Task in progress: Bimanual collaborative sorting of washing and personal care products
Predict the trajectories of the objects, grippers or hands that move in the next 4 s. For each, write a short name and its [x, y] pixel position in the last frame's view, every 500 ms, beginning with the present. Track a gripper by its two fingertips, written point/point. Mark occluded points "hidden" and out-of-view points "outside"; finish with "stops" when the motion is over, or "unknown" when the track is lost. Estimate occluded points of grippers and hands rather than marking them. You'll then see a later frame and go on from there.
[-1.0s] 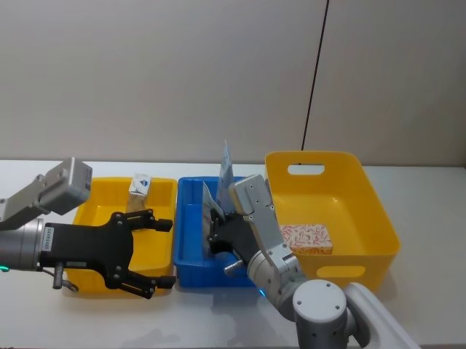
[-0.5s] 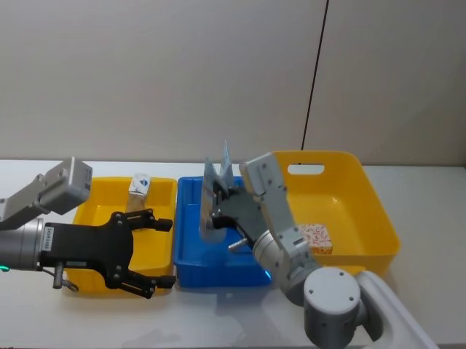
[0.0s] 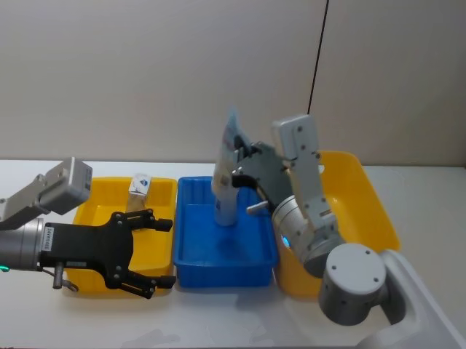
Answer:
white and light-blue cleanser tube: [229, 153] [272, 136] [305, 142] [318, 162] [305, 174] [300, 181] [296, 186] stops
robot's right gripper: [239, 136]/[240, 135] [281, 117]/[282, 117] [311, 126]/[313, 125] [324, 145]/[325, 144] [319, 150]/[334, 144] [304, 144]/[340, 132] [293, 141]/[337, 128] [284, 159]/[326, 143] [268, 196]/[305, 173]

